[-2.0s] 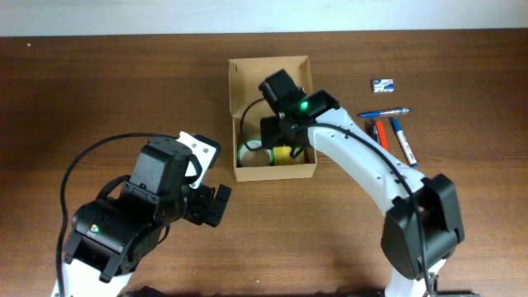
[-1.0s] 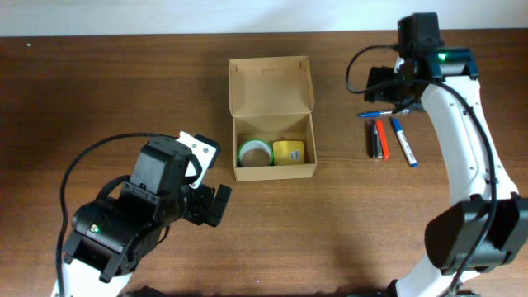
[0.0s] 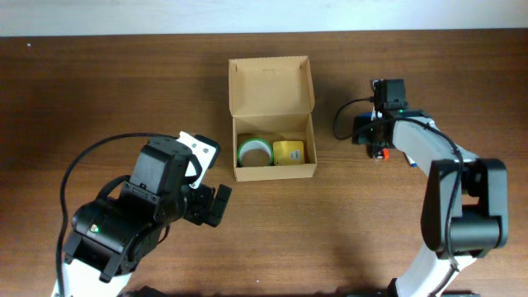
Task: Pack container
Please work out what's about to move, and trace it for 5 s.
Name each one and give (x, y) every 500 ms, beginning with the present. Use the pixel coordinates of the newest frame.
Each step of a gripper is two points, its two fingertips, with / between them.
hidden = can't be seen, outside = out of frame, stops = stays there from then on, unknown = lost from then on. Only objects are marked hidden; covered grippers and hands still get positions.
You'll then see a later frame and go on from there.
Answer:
red and black stapler: (379, 139) (379, 139) (377, 139) (374, 133) (369, 117) (365, 101) (302, 118) (286, 126) (281, 127) (276, 129) hidden
robot's right gripper: (360, 134)/(388, 137) (366, 137)/(385, 139) (370, 138)/(380, 139) (371, 138)/(379, 139) (369, 132)/(376, 133) (357, 97)/(364, 98) (287, 119)/(294, 116) (275, 127)/(281, 123) (274, 133)/(278, 127) (268, 130)/(270, 123) (265, 131)/(267, 124)

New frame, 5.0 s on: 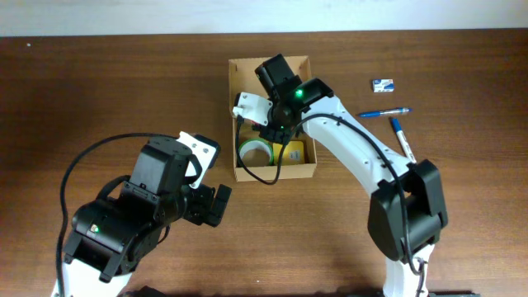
robot's right gripper: (265, 131)/(267, 124) (266, 136)/(266, 129) (262, 134)/(262, 127) (263, 138)/(261, 124) (263, 138)/(261, 123) (266, 139)/(267, 121) (273, 150)/(280, 132) (271, 155)/(280, 140) (287, 138)/(300, 124) (352, 94)/(373, 86) (375, 70)/(406, 62)

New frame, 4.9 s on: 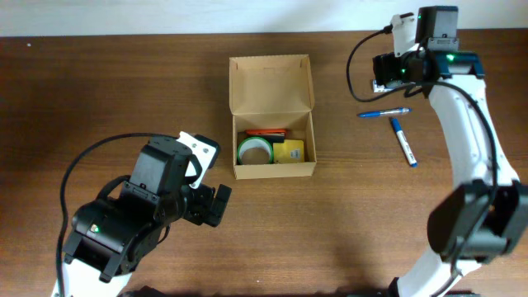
robot's right gripper: (375, 69)/(405, 61) (374, 80)/(408, 74) (370, 83)/(404, 77) (366, 88)/(399, 83) (365, 87)/(390, 85) (369, 87)/(386, 86) (368, 85)/(383, 86) (370, 57)/(387, 58) (302, 87)/(319, 82) (267, 115)/(284, 109) (247, 141)/(264, 136)

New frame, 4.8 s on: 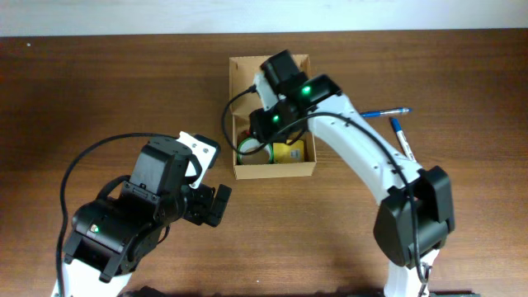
robot's right gripper: (252, 135)/(268, 130) (249, 145)/(266, 140) (250, 140)/(267, 135) (252, 149)/(270, 146) (241, 158)/(260, 153) (240, 158)/(261, 153) (245, 157)/(267, 151) (252, 142)/(277, 135) (342, 107)/(369, 110) (403, 105)/(428, 112) (392, 120)/(415, 119)

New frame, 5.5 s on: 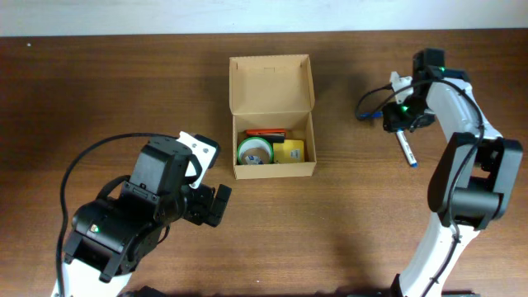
white marker with blue cap: (403, 142) (403, 142) (398, 136) (382, 119) (335, 78) (290, 104) hidden hidden hidden hidden (277, 129)
robot's right gripper: (385, 127)/(403, 124) (390, 136)/(405, 134) (396, 136)/(397, 136) (381, 106)/(382, 105) (326, 67)/(326, 67) (277, 102)/(277, 102) (272, 125)/(272, 125) (256, 130)/(256, 130) (256, 128)/(255, 124) (258, 133)/(256, 120) (263, 114)/(265, 99)

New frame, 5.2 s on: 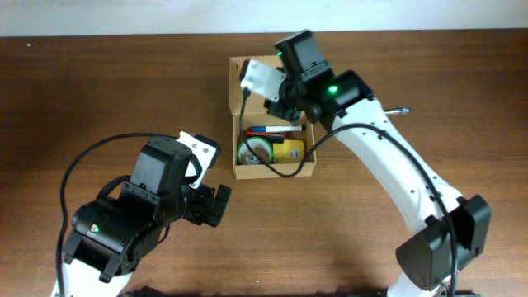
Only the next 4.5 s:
robot's right gripper: (269, 99)/(274, 84) (342, 66)/(356, 61) (394, 82)/(399, 84) (387, 105)/(391, 109) (380, 97)/(392, 113) (371, 88)/(391, 115) (374, 97)/(385, 129) (378, 93)/(386, 125) (378, 107)/(384, 126) (380, 118)/(383, 125)

